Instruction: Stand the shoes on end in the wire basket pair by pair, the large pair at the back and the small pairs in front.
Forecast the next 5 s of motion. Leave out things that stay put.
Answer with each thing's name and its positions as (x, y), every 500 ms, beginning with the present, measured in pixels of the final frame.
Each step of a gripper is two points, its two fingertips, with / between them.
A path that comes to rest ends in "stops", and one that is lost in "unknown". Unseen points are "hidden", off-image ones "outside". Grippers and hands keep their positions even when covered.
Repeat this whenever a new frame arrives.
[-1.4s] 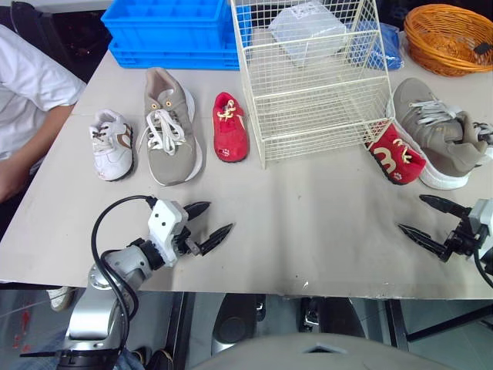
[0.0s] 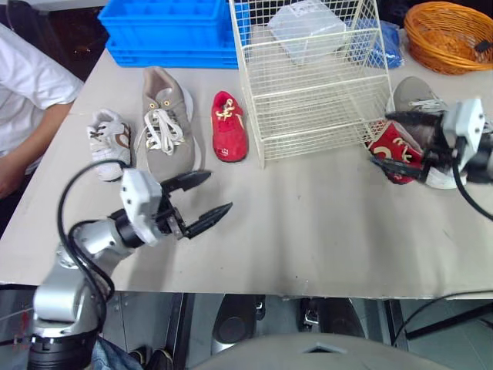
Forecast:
left gripper: (211, 173)/(233, 203) (197, 152)/(222, 187) (183, 131)/(211, 170) (179, 119)/(207, 159) (181, 120)/(208, 160) (184, 123)/(209, 160) (184, 123)/(208, 161) (183, 123)/(206, 160) (192, 122)/(214, 162) (222, 121)/(238, 167) (251, 119)/(263, 171)
right gripper: (384, 116)/(368, 159) (369, 118)/(358, 148) (353, 120)/(348, 136) (345, 143)/(345, 153) (336, 151)/(336, 161) (333, 150)/(332, 159) (330, 153)/(329, 161) (334, 149)/(332, 164) (362, 130)/(353, 169) (422, 139)/(407, 163) (481, 148)/(461, 157)

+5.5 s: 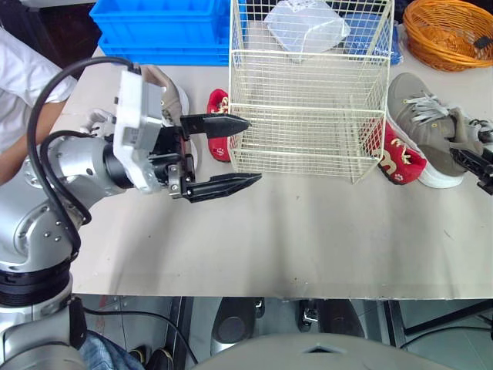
large grey sneaker: (432, 131) (437, 106) (374, 116) (312, 126) (284, 179) (283, 179) (296, 135) (313, 67) (325, 55) (321, 47) (344, 10)
left gripper: (251, 124)/(262, 176) (246, 123)/(257, 175) (242, 114)/(243, 173) (238, 106)/(230, 170) (265, 140)/(258, 189) (262, 148)/(262, 172) (257, 108)/(267, 130) (271, 41)/(287, 61) (282, 38)/(294, 63) (284, 14)/(318, 73) (243, 2)/(287, 46)
right gripper: (458, 148)/(450, 151) (471, 133)/(466, 135) (433, 119)/(433, 132) (395, 106)/(401, 129) (347, 152)/(369, 170) (356, 142)/(372, 169) (403, 74)/(394, 142) (397, 45)/(366, 74) (387, 19)/(370, 24) (391, 3)/(380, 3) outside

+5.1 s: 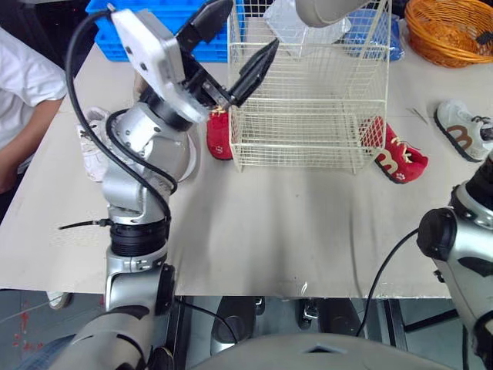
large grey sneaker: (350, 2) (356, 5) (356, 25) (352, 39) (348, 42) (344, 45) stops
large grey sneaker: (169, 127) (169, 127) (169, 127) (169, 127) (169, 127) (169, 127) (169, 127) (160, 131) (150, 132) (136, 123) (156, 68)
left gripper: (233, 0)/(278, 39) (228, 11)/(268, 42) (228, 20)/(265, 50) (218, 29)/(253, 60) (197, 38)/(232, 67) (171, 52)/(204, 75) (123, 87)/(153, 88) (131, 100)/(147, 102) (133, 107)/(138, 111) (112, 96)/(117, 101) outside
right gripper: outside outside (368, 28)/(362, 34) (372, 39)/(357, 51) (378, 58)/(349, 81) (375, 80)/(336, 113) (337, 111)/(307, 156) (334, 114)/(304, 158) (331, 115)/(301, 160) (327, 112)/(301, 160) (339, 95)/(311, 142)

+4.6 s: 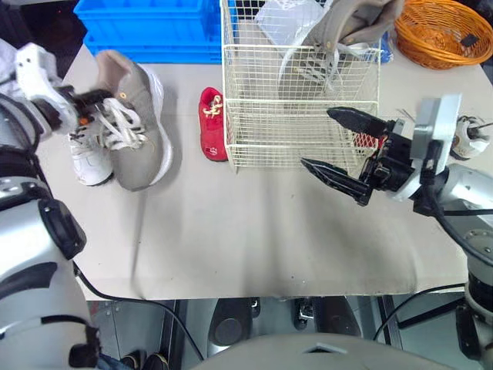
large grey sneaker: (133, 121) (161, 55) (199, 2) (266, 2) (280, 6) (278, 21) (276, 33) (277, 37) (274, 42) stops
left gripper: (108, 93)/(112, 99) outside outside outside outside outside (247, 0)/(257, 0) (242, 2)/(270, 0) (230, 25)/(277, 24) (257, 50)/(284, 89) (275, 115)/(285, 161)
right gripper: (327, 112)/(300, 160) (342, 91)/(313, 138) (360, 74)/(328, 118) (382, 76)/(344, 114) (385, 78)/(345, 115) (386, 77)/(346, 114) (387, 77)/(347, 114) (391, 74)/(349, 111) (416, 70)/(372, 106) (437, 153)/(404, 170) (429, 163)/(406, 175)

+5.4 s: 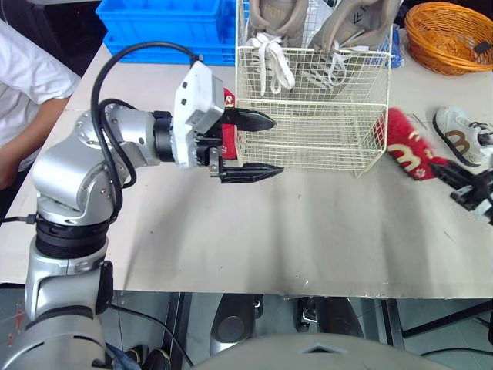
cream wire basket: (309, 83) (309, 83) (309, 83) (309, 83) (309, 83) (309, 83) (309, 83) (309, 83) (309, 83) (312, 84) (327, 88)
large grey sneaker: (274, 42) (274, 42) (274, 42) (274, 42) (274, 42) (274, 42) (274, 42) (274, 42) (274, 42) (276, 42) (286, 46)
small red shoe: (408, 146) (426, 83) (330, 166) (307, 156) (308, 157) (329, 123) (332, 122) (337, 100) (368, 40) (359, 93) (374, 94)
left gripper: (277, 124)/(283, 170) (273, 118)/(277, 165) (281, 139)/(274, 183) (287, 148)/(283, 179) (284, 153)/(287, 168) (298, 129)/(305, 143) (301, 129)/(309, 143) (307, 113)/(317, 147) (269, 76)/(290, 115) (248, 74)/(273, 109) (236, 79)/(261, 113)
right gripper: (436, 162)/(430, 166) (475, 113)/(468, 125) (364, 160)/(377, 170) (338, 146)/(354, 156) (344, 118)/(357, 154) (377, 124)/(357, 169) (360, 113)/(345, 126) (364, 91)/(356, 99) (406, 21)/(400, 28) (385, 85)/(375, 91) (425, 82)/(384, 85)

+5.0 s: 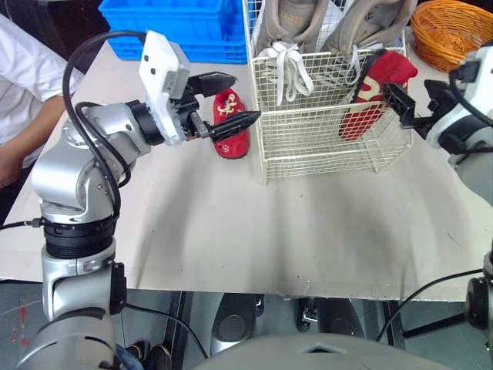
small red shoe: (228, 127) (228, 127) (228, 127) (222, 123) (205, 119) (187, 38) (244, 23) (268, 37) (277, 48) (282, 55) (289, 83)
left gripper: (236, 79)/(261, 113) (190, 80)/(217, 97) (194, 96)/(221, 100) (207, 102)/(217, 107) (196, 102)/(199, 108) (145, 20)/(152, 21) (192, 0)/(201, 0) (224, 1)/(236, 1) (239, 4)/(253, 8) (246, 18)/(265, 27) (246, 56)/(284, 75)
right gripper: (425, 82)/(384, 85) (378, 95)/(344, 128) (344, 130)/(320, 178) (343, 116)/(316, 164) (343, 106)/(315, 155) (349, 99)/(321, 147) (363, 92)/(331, 138) (377, 92)/(339, 133) (383, 91)/(345, 132) (388, 91)/(349, 131) (389, 93)/(349, 133)

